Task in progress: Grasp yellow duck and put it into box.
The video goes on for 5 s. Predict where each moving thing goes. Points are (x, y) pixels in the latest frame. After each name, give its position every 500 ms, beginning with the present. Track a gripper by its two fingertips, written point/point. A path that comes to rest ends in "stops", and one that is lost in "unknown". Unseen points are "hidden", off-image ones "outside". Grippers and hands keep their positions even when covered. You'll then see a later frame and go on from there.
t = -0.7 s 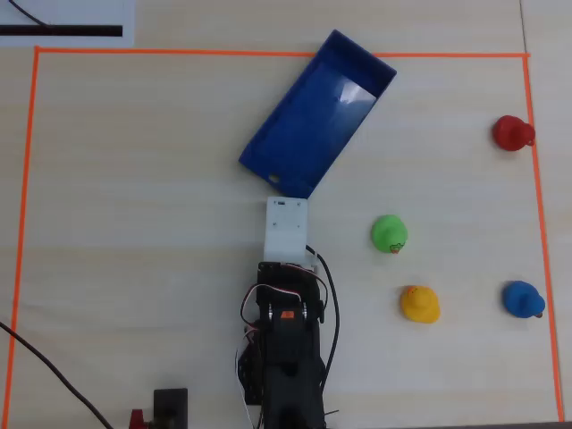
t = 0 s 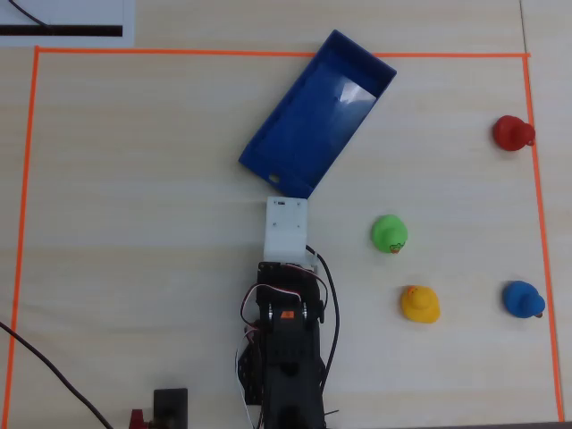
gripper: (282, 266)/(282, 266) (282, 266)/(282, 266) (282, 266)/(282, 266) (282, 266)/(282, 266) (282, 265)/(282, 265) (301, 199)/(295, 197) (407, 134)/(386, 107) (499, 260)/(510, 218) (450, 316)/(467, 267) (425, 342)/(438, 292) (419, 336)/(426, 285)

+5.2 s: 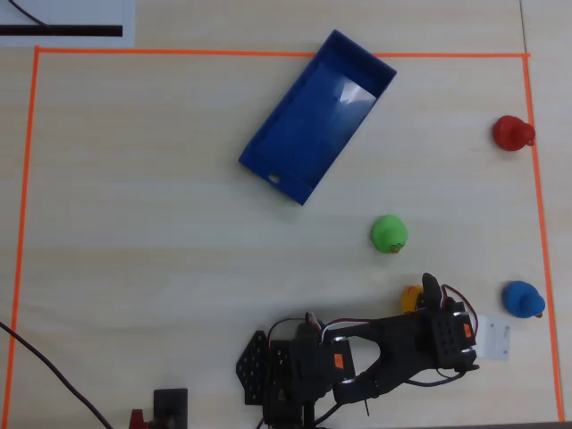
yellow rubber duck: (420, 304) (419, 303) (419, 303) (409, 280) (386, 223) (363, 166) (337, 122) hidden hidden (309, 111) (309, 111)
gripper: (417, 334)/(423, 283) (431, 331)/(435, 291) (434, 333)/(434, 297) (419, 325)/(415, 296) (434, 324)/(433, 317) (425, 182)/(423, 175) (327, 127)/(323, 122) (319, 109)/(314, 104) (323, 102)/(301, 86) (330, 90)/(329, 89) (281, 226)/(281, 226)

